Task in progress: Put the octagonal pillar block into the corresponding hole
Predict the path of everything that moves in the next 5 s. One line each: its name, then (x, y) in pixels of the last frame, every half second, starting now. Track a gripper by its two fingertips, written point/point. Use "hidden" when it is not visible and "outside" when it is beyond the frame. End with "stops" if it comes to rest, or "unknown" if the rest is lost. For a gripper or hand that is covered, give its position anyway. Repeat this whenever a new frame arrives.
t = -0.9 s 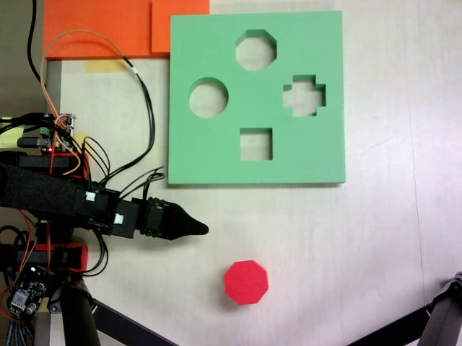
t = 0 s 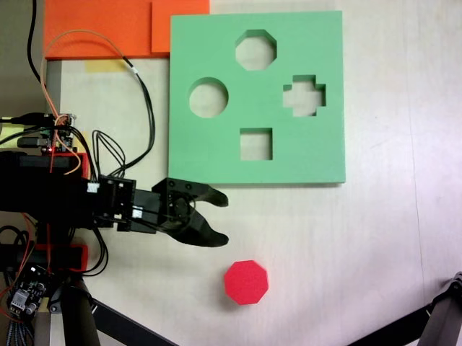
red octagonal block: (246, 282) (246, 282) (246, 282) (246, 282) (246, 282) (246, 282) (241, 280) (254, 214) (256, 129) (250, 62) (251, 47)
black robot gripper: (227, 203)/(228, 240) (234, 240)/(234, 283) (242, 250)/(239, 301) (247, 255)/(241, 305) (253, 258)/(248, 308) (252, 260)/(245, 303) (248, 260)/(240, 302) (253, 191)/(247, 239) (249, 106)/(250, 156) (240, 41)/(246, 90) (241, 26)/(247, 73)

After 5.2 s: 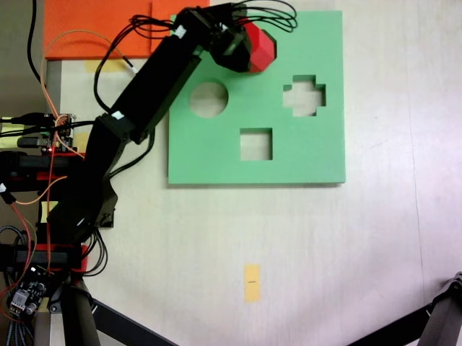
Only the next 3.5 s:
black robot gripper: (243, 24)/(248, 71) (245, 23)/(251, 70) (248, 23)/(254, 70) (250, 22)/(257, 70) (237, 94)/(247, 133) (223, 166)/(236, 197) (213, 212)/(224, 231) (209, 220)/(210, 222)

